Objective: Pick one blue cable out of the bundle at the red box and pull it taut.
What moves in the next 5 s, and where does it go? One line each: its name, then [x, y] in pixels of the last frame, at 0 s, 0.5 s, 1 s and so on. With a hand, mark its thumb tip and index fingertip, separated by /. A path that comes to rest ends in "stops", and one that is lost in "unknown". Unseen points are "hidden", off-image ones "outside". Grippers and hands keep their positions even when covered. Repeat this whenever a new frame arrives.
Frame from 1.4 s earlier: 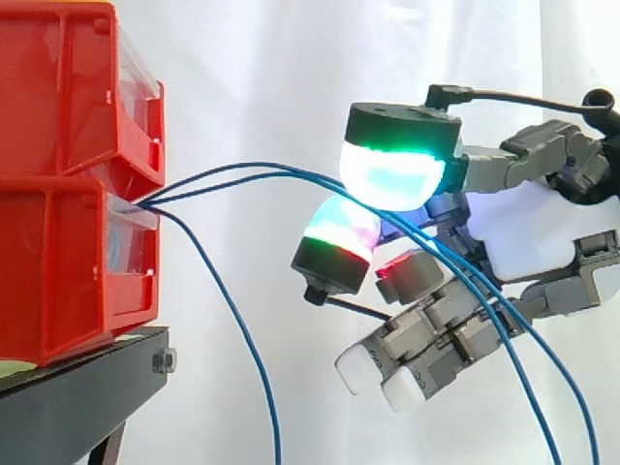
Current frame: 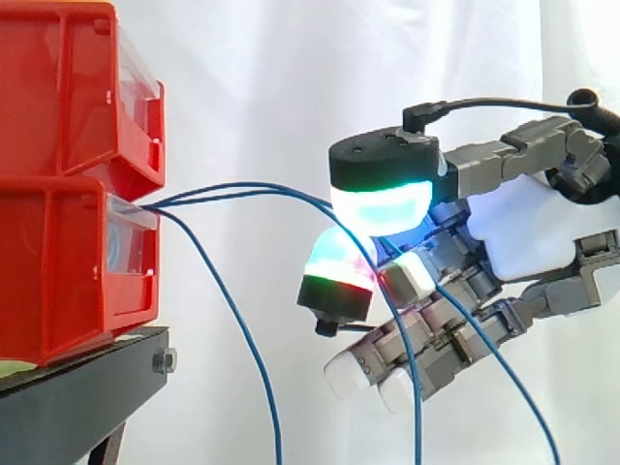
blue cable: [386, 242] [379, 239] [378, 237] [382, 242] [395, 241] [417, 238] [421, 239] [424, 236] [418, 224] [396, 200] [397, 236]
blue cable: [353, 238] [273, 298] [279, 295] [265, 300] [264, 301] [266, 300] [268, 300] [267, 300] [264, 301] stops
five-fingered robot hand: [382, 233]/[345, 229] [378, 213]/[347, 226] [374, 206]/[345, 227] [371, 214]/[336, 238] [371, 220]/[353, 222] [376, 219]/[356, 219] [376, 220]/[357, 219] [382, 223]/[367, 222] [404, 218]/[391, 217] [451, 202]/[435, 201] [469, 246]/[451, 243]

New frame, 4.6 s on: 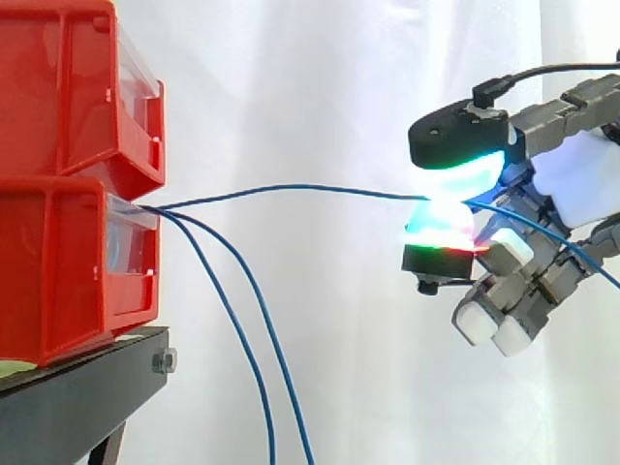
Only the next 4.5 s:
blue cable: [391, 196] [398, 246] [415, 191] [412, 177] [410, 164] [408, 153] stops
five-fingered robot hand: [460, 199]/[444, 198] [471, 258]/[453, 254] [442, 199]/[417, 190] [442, 187]/[417, 178] [443, 175]/[418, 166] [444, 166]/[418, 156] stops

